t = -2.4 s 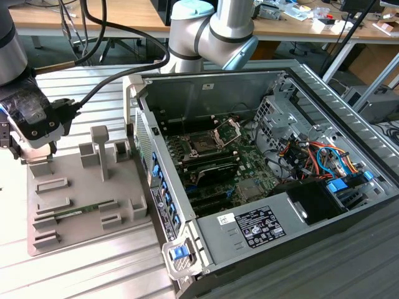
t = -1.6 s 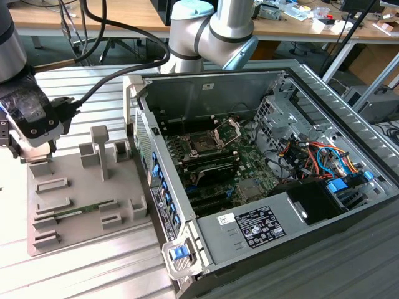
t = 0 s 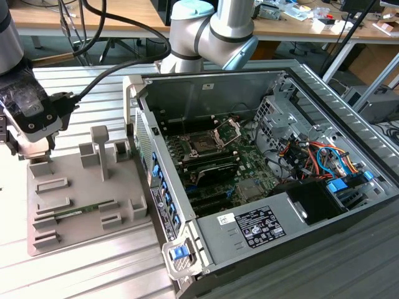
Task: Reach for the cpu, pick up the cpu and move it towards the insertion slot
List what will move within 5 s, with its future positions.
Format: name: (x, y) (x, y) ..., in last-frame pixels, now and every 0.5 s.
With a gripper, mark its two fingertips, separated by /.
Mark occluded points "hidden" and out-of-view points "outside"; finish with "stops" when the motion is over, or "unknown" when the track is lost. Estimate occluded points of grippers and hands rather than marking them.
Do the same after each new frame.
gripper: (49, 141)/(18, 147) (49, 141)/(17, 146) (50, 150)/(17, 156) (50, 151)/(17, 157) (50, 150)/(17, 156) (49, 149)/(16, 155) (49, 148)/(16, 154) (49, 148)/(15, 154) (48, 147)/(15, 153) stops

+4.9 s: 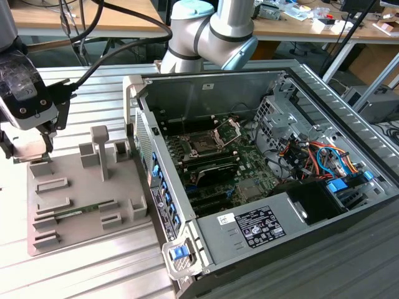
silver square CPU: (29, 148) (29, 147) (28, 146) (27, 145) (27, 142) (26, 141) (25, 139) (24, 138) (23, 136) (22, 134) (21, 132)
gripper: (47, 145)/(14, 151) (47, 143)/(13, 149) (46, 142)/(12, 148) (46, 141)/(11, 147) (46, 140)/(11, 145) (45, 138)/(10, 144) (44, 136)/(9, 142) (44, 134)/(8, 140) (43, 133)/(6, 138) (42, 131)/(5, 136) (41, 129)/(5, 135)

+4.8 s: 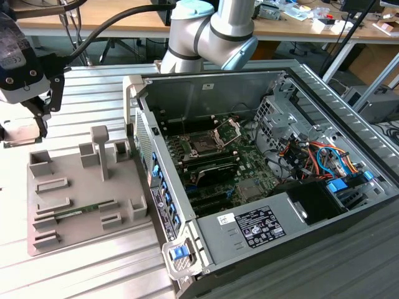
silver square CPU: (21, 133) (20, 132) (19, 130) (18, 128) (17, 126) (16, 124) (16, 122) (15, 120) (14, 118) stops
gripper: (42, 129)/(5, 135) (41, 128)/(4, 134) (41, 127)/(3, 132) (40, 124)/(2, 130) (39, 122)/(1, 128) (38, 120)/outside (38, 119)/outside (37, 117)/outside (36, 116)/outside stops

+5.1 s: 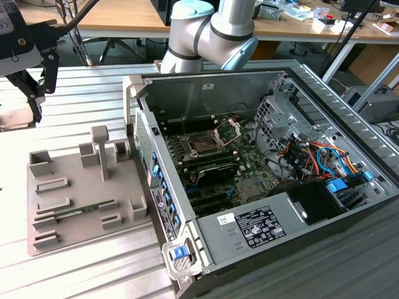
silver square CPU: (14, 117) (16, 117) (18, 116) (21, 116) (24, 116) (29, 115) (33, 114) (37, 114) (41, 113) (46, 113) (50, 112)
gripper: (36, 114)/outside (36, 114)/outside (40, 114)/(0, 119) (42, 114)/(3, 119) (46, 113)/(7, 119) (48, 113)/(10, 118) (53, 113)/(15, 118) (58, 112)/(20, 117) (61, 112)/(24, 117) (65, 112)/(28, 116) (70, 111)/(33, 116)

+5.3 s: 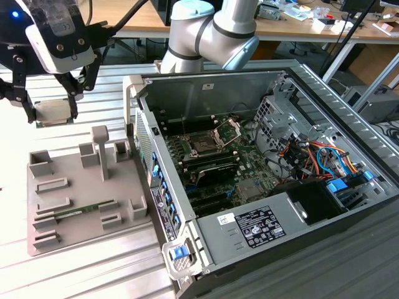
silver square CPU: (53, 112) (57, 112) (60, 112) (63, 111) (65, 111) (68, 111) (70, 111) (73, 110) (75, 110) (77, 110) (81, 109)
gripper: (72, 111)/(36, 116) (75, 111)/(40, 115) (79, 110)/(43, 115) (81, 110)/(46, 115) (83, 110)/(48, 115) (85, 110)/(51, 114) (88, 110)/(53, 114) (90, 109)/(56, 114) (93, 109)/(58, 114) (95, 109)/(61, 113) (98, 109)/(64, 113)

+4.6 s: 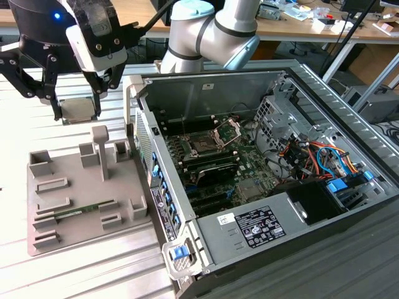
silver square CPU: (78, 110) (82, 109) (85, 109) (89, 109) (92, 109) (95, 109) (98, 108) (101, 108) (104, 108) (106, 107) (108, 107)
gripper: (95, 109)/(61, 113) (98, 109)/(65, 113) (102, 108)/(68, 113) (105, 108)/(72, 112) (108, 108)/(75, 112) (110, 108)/(78, 112) (112, 107)/(80, 112) (117, 107)/(85, 111) (119, 107)/(88, 111) (122, 107)/(91, 111) (124, 106)/(93, 110)

